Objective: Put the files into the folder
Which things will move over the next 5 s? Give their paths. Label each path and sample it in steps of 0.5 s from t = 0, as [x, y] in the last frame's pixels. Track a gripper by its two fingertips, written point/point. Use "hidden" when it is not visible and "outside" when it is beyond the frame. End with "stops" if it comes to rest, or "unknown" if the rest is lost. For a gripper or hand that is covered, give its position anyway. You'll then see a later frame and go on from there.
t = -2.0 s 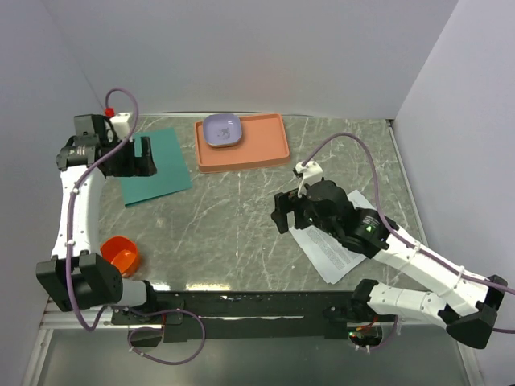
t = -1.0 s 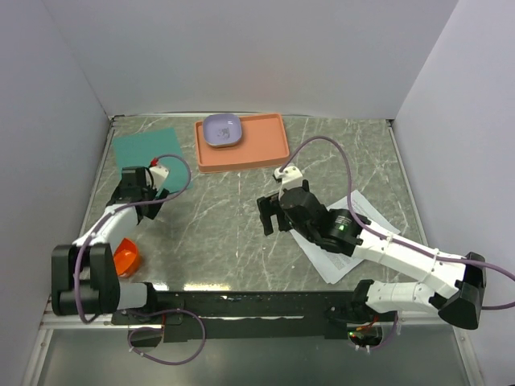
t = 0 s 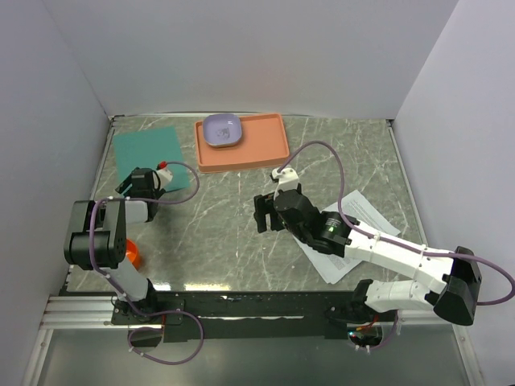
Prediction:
teal folder: [149, 162] [148, 160] [148, 160] [148, 160] [148, 159] [148, 155] [147, 151] [153, 158] [171, 196] [186, 220] [188, 223]
robot's left gripper: [121, 186]/[137, 199] [130, 193]/[131, 194] [126, 180]/[134, 185] [127, 190]/[138, 200] [130, 187]/[136, 194] [136, 186]/[139, 190] [134, 179]/[134, 179] [125, 147]/[125, 147] [158, 173]/[158, 173] [163, 179]/[166, 181] [136, 209]/[136, 209]
robot's right gripper: [255, 214]/[279, 206] [259, 216]/[278, 209] [260, 213]/[280, 207] [258, 210]/[280, 204] [258, 210]/[279, 204] [259, 209]/[278, 203] [264, 207]/[276, 204] [262, 208]/[274, 204] [247, 205]/[270, 199] [240, 207]/[263, 202] [236, 210]/[253, 208]

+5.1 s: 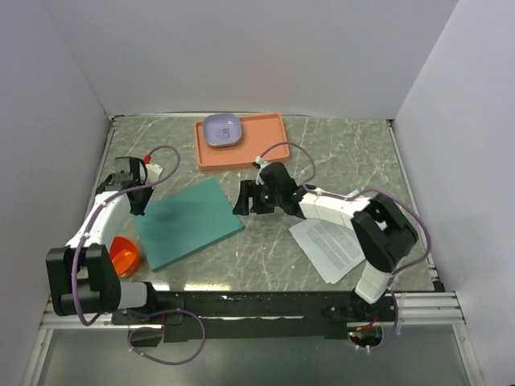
teal folder: [188, 223] [188, 223] [187, 223] [191, 224] [210, 216] [236, 206] [247, 219] [245, 226] [241, 219] [252, 220] [251, 222]
robot's left gripper: [136, 210]/[136, 210] [130, 224]/[130, 224] [130, 224]/[130, 224] [140, 221]/[140, 221] [144, 184]/[153, 188] [131, 158]/[158, 168] [130, 160]/[158, 171] stops
robot's right gripper: [234, 211]/[250, 210] [227, 217]/[240, 218] [220, 211]/[228, 213] [221, 218]/[226, 220] [236, 212]/[236, 212] [260, 214]/[260, 214] [242, 230]/[242, 230] [230, 246]/[230, 246] [224, 231]/[224, 231] [220, 243]/[228, 230] [212, 243]/[221, 230]

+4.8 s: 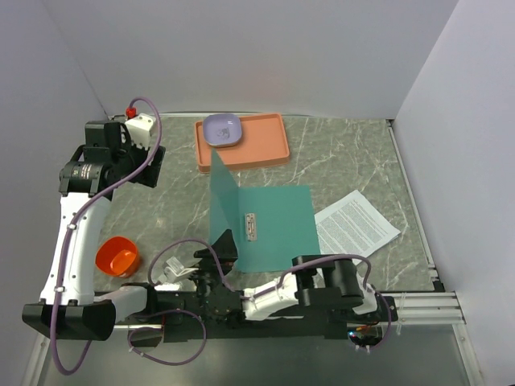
teal folder: [253, 221] [247, 224] [244, 230] stops
robot's left gripper: [129, 163]/[159, 173] [128, 160]/[158, 170] [129, 153]/[160, 162] [126, 149]/[158, 157] [138, 154]/[167, 162] [139, 160]/[168, 167] [138, 161]/[167, 168] [139, 161]/[168, 169] [140, 161]/[169, 170] stops
robot's right gripper: [216, 241]/[226, 229] [198, 252]/[207, 239] [182, 281]/[193, 267] [238, 229]/[271, 213] [273, 192]/[306, 188] [280, 127]/[308, 127] [293, 152]/[321, 158] [349, 218]/[369, 237] [365, 239]/[378, 262] [362, 250]/[375, 271] [364, 247]/[369, 256]

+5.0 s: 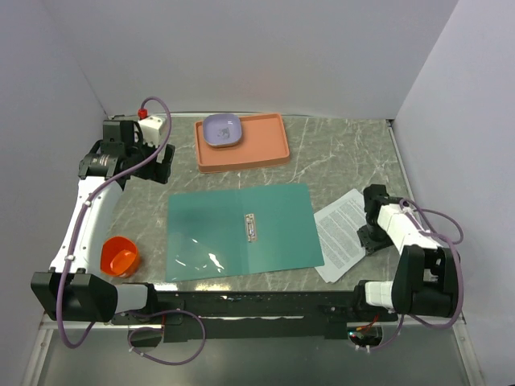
printed paper sheet: [344, 233] [343, 232] [343, 232] [343, 232] [342, 231] [345, 225] [350, 199] [349, 188] [320, 217] [309, 219] [305, 218]
printed paper sheet: [343, 236] [341, 235] [341, 235] [341, 235] [340, 234] [343, 227] [348, 202] [348, 190] [319, 219] [307, 222] [303, 221]
robot's left gripper: [142, 164]/[170, 173] [141, 161]/[169, 170] [141, 161]/[169, 171] [141, 161]/[169, 171] [141, 162]/[169, 172] [144, 166]/[172, 175] [145, 170]/[172, 180] [145, 175]/[172, 185] [146, 178]/[173, 187] [150, 178]/[176, 187] [177, 174]/[200, 187]
robot's right gripper: [365, 247]/[369, 254] [374, 247]/[374, 247] [382, 238]/[388, 249] [380, 234]/[388, 248] [377, 235]/[382, 245] [384, 230]/[384, 230] [381, 184]/[381, 184] [373, 171]/[373, 171] [353, 209]/[353, 209] [333, 220]/[346, 231] [339, 223]/[353, 236]

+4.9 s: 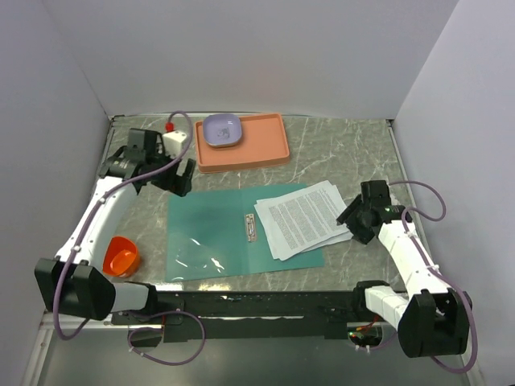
printed paper sheet: [305, 218] [305, 218] [305, 218] [305, 219] [304, 220] [307, 219] [307, 208] [267, 207] [241, 212] [246, 215] [249, 218]
robot's left gripper: [168, 177]/[192, 188] [230, 175]/[248, 190] [258, 179]/[274, 196] [261, 188]/[275, 207] [261, 195]/[271, 215] [258, 195]/[269, 216] [192, 156]/[213, 174] [156, 191]/[180, 204] [142, 210]/[166, 223] [146, 213]/[168, 228] [145, 216]/[167, 231]
robot's right gripper: [340, 223]/[353, 236] [332, 226]/[343, 238] [326, 230]/[334, 240] [323, 233]/[329, 241] [322, 233]/[326, 239] [323, 238]/[323, 238] [321, 209]/[321, 209] [280, 171]/[280, 171] [266, 207]/[266, 207] stops

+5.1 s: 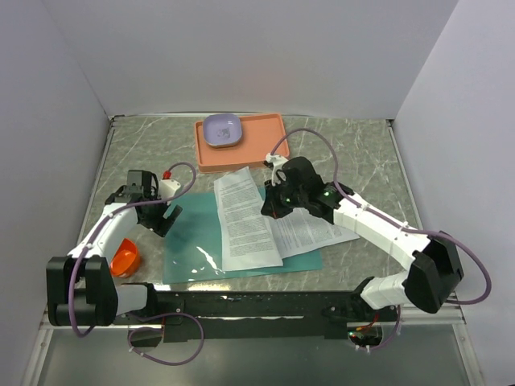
printed paper sheet: [246, 220] [237, 216] [228, 213] [220, 221] [214, 229] [213, 232] [211, 233] [209, 235] [207, 238] [207, 243] [207, 243]
robot's left gripper: [144, 216]/[166, 230] [143, 215]/[165, 230] [126, 216]/[149, 231] [133, 224]/[153, 240] [144, 225]/[162, 242] stops
robot's right gripper: [262, 212]/[262, 212] [254, 207]/[254, 207] [245, 206]/[245, 206] [237, 215]/[237, 215] [235, 220]/[235, 220] [234, 223]/[234, 223] [232, 223]/[232, 223] [225, 224]/[225, 224] [231, 230]/[231, 230] [231, 237]/[236, 237] [238, 250]/[239, 249]

